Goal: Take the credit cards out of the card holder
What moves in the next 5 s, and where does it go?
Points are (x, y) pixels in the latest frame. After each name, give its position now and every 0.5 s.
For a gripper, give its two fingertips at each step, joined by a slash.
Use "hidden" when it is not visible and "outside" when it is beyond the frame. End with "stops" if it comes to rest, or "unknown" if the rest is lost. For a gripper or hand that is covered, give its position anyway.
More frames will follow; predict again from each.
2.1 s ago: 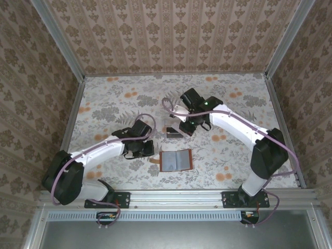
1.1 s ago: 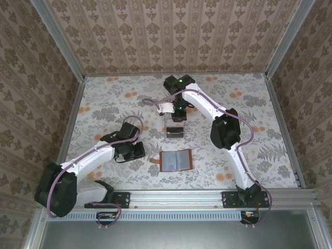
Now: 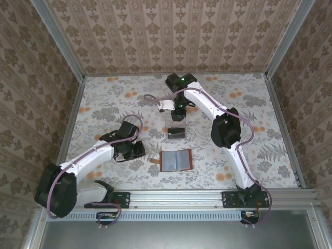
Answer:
robot's left gripper: (142, 154)/(143, 154) (142, 155)/(144, 154) (142, 155)/(144, 154) (142, 155)/(144, 154) (143, 155)/(144, 154) (143, 153)/(144, 153) (143, 153)/(144, 152) (143, 153)/(144, 153) (144, 151)/(146, 151) (156, 155)/(157, 154) (159, 161)/(160, 161)
robot's right gripper: (176, 121)/(176, 118) (175, 126)/(175, 123) (175, 126)/(175, 125) (175, 125)/(175, 125) (176, 123)/(176, 120) (175, 119)/(175, 116) (174, 116)/(174, 114) (175, 117)/(175, 114) (175, 117)/(175, 114) (176, 113)/(178, 109) (176, 133)/(179, 133)

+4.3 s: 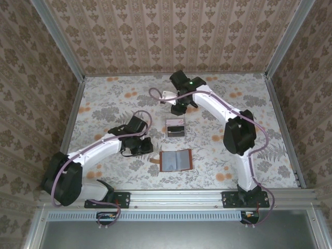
robot's left gripper: (150, 151)/(151, 151) (159, 159)/(160, 159) (159, 161)/(160, 161) (160, 162)/(161, 162) (160, 162)/(161, 162) (159, 163)/(160, 163) (158, 164)/(158, 164) (155, 163)/(156, 163) (159, 160)/(160, 159) (162, 162)/(162, 162) (162, 162)/(162, 162)
robot's right gripper: (175, 112)/(176, 108) (178, 123)/(181, 122) (172, 146)/(175, 146) (165, 161)/(169, 161) (168, 161)/(175, 161) (175, 160)/(184, 159) (182, 160)/(183, 159) (183, 162)/(190, 161) (186, 160)/(190, 159) (173, 158)/(175, 158) (171, 160)/(173, 160)

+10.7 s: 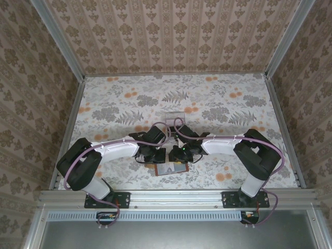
white card with grey drawing: (169, 163) (169, 163) (174, 162) (175, 161) (175, 161) (178, 154) (181, 131) (177, 119) (176, 114) stops
robot's left gripper: (162, 162)/(163, 162) (163, 162)/(163, 162) (162, 162)/(163, 162) (162, 162)/(163, 162) (162, 162)/(163, 162) (157, 154)/(158, 154) (151, 157)/(152, 157) (149, 155)/(150, 155) (146, 155)/(147, 155) stops
robot's right gripper: (170, 161)/(174, 162) (171, 161)/(172, 161) (178, 158)/(178, 158) (180, 158)/(180, 158) (176, 159)/(176, 159) (180, 151)/(180, 151) (183, 129)/(183, 129) (177, 119)/(177, 119) (174, 114)/(174, 114) (175, 117)/(175, 117) (175, 115)/(175, 111)

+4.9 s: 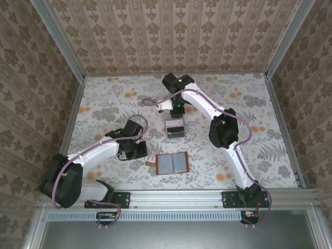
robot's left gripper: (144, 155)/(145, 155) (144, 155)/(145, 155) (144, 155)/(145, 155) (147, 156)/(148, 155) (154, 162)/(155, 162) (156, 164)/(157, 164) stops
robot's right gripper: (175, 117)/(175, 113) (174, 110)/(174, 106) (174, 112)/(174, 108) (174, 107)/(175, 102) (180, 120)/(183, 118) (173, 142)/(177, 142) (169, 157)/(172, 157) (161, 165)/(165, 165) (165, 164)/(173, 164) (176, 162)/(184, 160) (184, 163)/(185, 163)

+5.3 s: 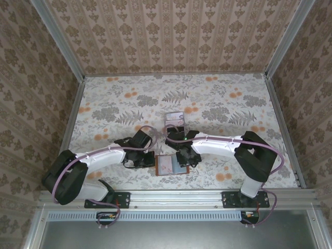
pink card with red blossoms: (167, 165) (167, 165) (167, 165) (167, 165) (167, 165) (168, 165) (169, 165) (170, 164) (175, 163) (176, 162) (178, 162)
robot's left gripper: (153, 165)/(154, 165) (157, 162)/(158, 162) (161, 163)/(161, 163) (160, 164)/(160, 164) (159, 164)/(159, 164) (158, 164)/(158, 164) (162, 165)/(162, 165) (162, 165)/(162, 165) (160, 165)/(160, 165) (158, 162)/(159, 162) (153, 161)/(154, 161)
robot's right gripper: (185, 164)/(191, 162) (181, 159)/(187, 159) (170, 161)/(173, 162) (169, 163)/(172, 163) (171, 164)/(174, 164) (171, 162)/(174, 162) (172, 162)/(176, 163) (171, 163)/(173, 163) (178, 161)/(179, 161) (179, 160)/(179, 160) (181, 157)/(181, 157)

